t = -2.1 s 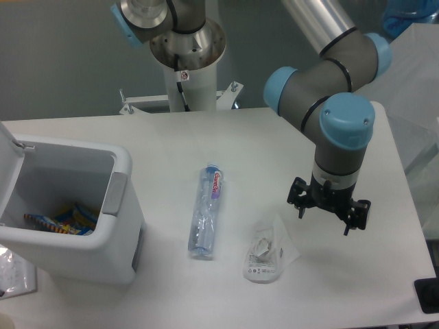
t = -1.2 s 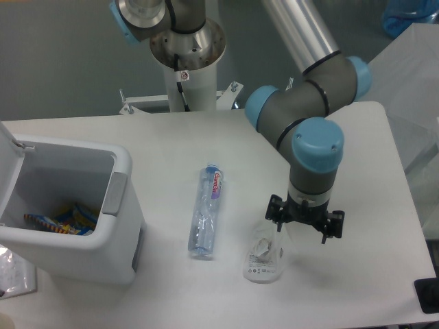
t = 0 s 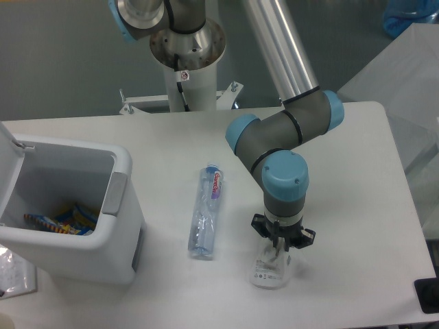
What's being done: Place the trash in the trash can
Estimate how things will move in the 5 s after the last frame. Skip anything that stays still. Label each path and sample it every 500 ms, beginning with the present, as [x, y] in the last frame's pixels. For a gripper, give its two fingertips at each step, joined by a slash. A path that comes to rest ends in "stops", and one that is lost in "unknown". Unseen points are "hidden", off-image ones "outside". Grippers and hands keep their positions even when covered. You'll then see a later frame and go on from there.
white plastic wrapper: [274, 261] [266, 269] [237, 272] [172, 244] [81, 215] [74, 212] [84, 216] stops
gripper: [283, 246]/[283, 246] [284, 253]/[284, 253] [256, 256]/[256, 256] [200, 215]/[200, 214] [104, 189]/[104, 189] [74, 192]/[53, 178] [122, 201]/[75, 172] [232, 255]/[184, 236] [248, 265]/[206, 253] [233, 252]/[195, 240] [228, 253]/[192, 242]

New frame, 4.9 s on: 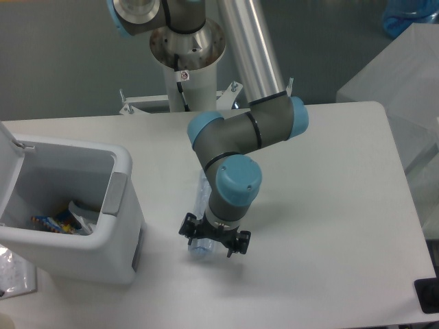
clear plastic bottle: [206, 212] [206, 212] [208, 212] [209, 213] [211, 224] [196, 230] [136, 200] [55, 193] [53, 199] [71, 202] [67, 199]
gripper: [230, 253]/[194, 242] [222, 251]/[187, 240] [218, 247]/[193, 239] [212, 250]/[200, 246] [212, 259]/[198, 254] [189, 276]/[169, 269] [130, 228]/[107, 214] [31, 215]/[7, 195] [22, 234]/outside [62, 245]/[16, 203] [223, 257]/[172, 228]

